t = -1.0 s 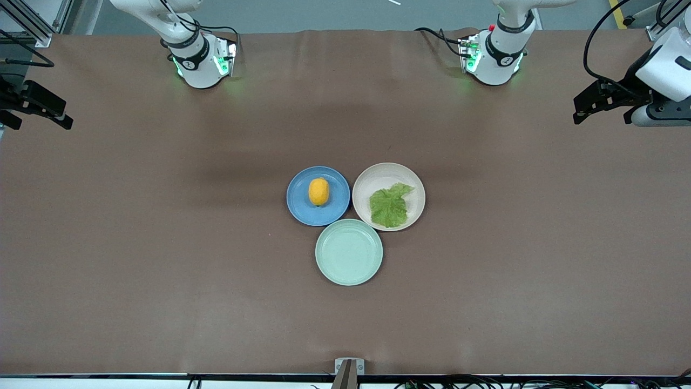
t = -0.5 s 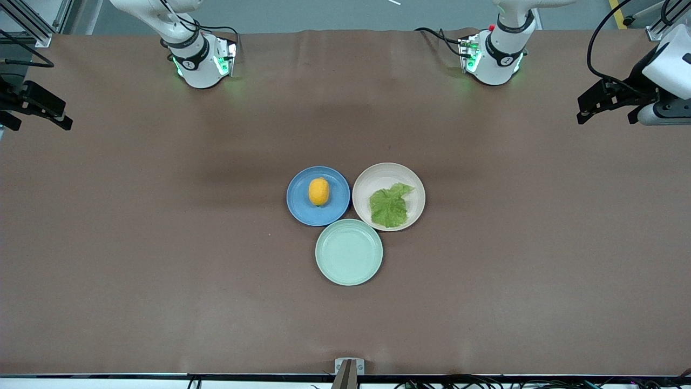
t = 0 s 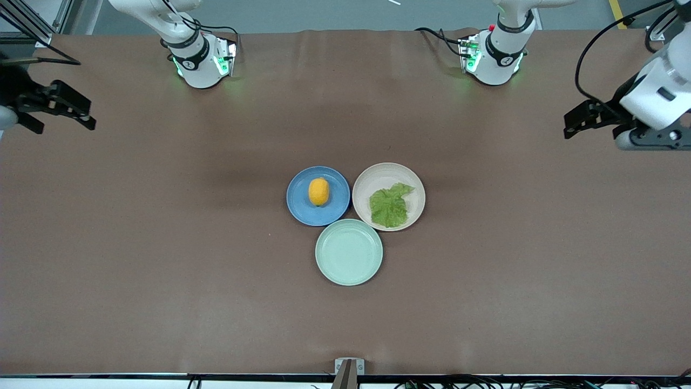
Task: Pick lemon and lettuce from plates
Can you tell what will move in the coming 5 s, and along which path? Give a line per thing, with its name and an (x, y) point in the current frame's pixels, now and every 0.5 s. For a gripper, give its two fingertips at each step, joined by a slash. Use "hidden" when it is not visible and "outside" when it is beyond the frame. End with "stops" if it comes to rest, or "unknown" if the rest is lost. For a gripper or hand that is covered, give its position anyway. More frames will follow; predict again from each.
yellow lemon: (318, 191) (318, 191) (318, 191) (318, 191) (318, 191) (318, 191) (319, 191) (320, 191) (290, 186) (186, 185) (139, 195)
green lettuce leaf: (391, 205) (391, 205) (391, 205) (391, 205) (391, 205) (390, 206) (390, 206) (392, 205) (419, 212) (477, 224) (500, 230)
robot's left gripper: (566, 136)/(611, 136) (505, 170)/(542, 162) (450, 194)/(478, 175) (411, 201)/(428, 177) (396, 208)/(407, 186) (392, 211)/(401, 192) (391, 209)/(396, 198) (394, 205)/(394, 204) (422, 208)/(422, 206) (487, 226)/(487, 224) (517, 229)/(517, 228)
robot's right gripper: (47, 130)/(94, 126) (119, 151)/(164, 142) (217, 147)/(258, 140) (289, 171)/(322, 167) (301, 180)/(330, 179) (303, 189)/(331, 188) (306, 193)/(333, 192) (313, 193)/(331, 192) (283, 180)/(303, 181) (179, 177)/(202, 177) (116, 200)/(137, 199)

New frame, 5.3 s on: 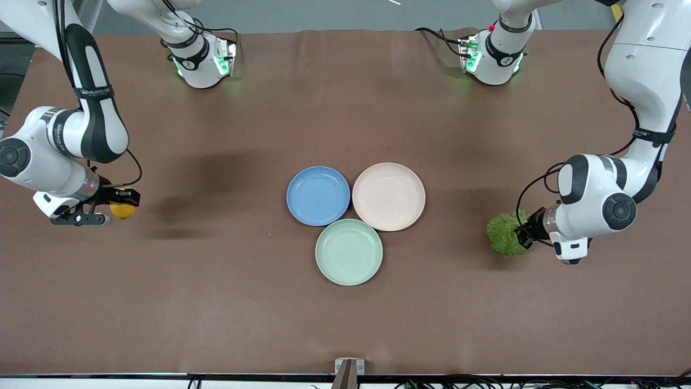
robot's left gripper: (517, 232)/(518, 231) (509, 233)/(511, 230) (505, 244)/(515, 229) (530, 259)/(549, 236) (564, 232)/(594, 213) (590, 199)/(625, 180) (597, 176)/(639, 162) (594, 147)/(638, 138) (585, 134)/(629, 126) (567, 132)/(610, 126) (565, 129)/(609, 125)
robot's right gripper: (116, 203)/(136, 203) (108, 208)/(127, 208) (116, 204)/(133, 206) (124, 208)/(141, 210) (100, 201)/(128, 201) (70, 177)/(105, 174) (60, 160)/(100, 157) (33, 152)/(80, 149) stops

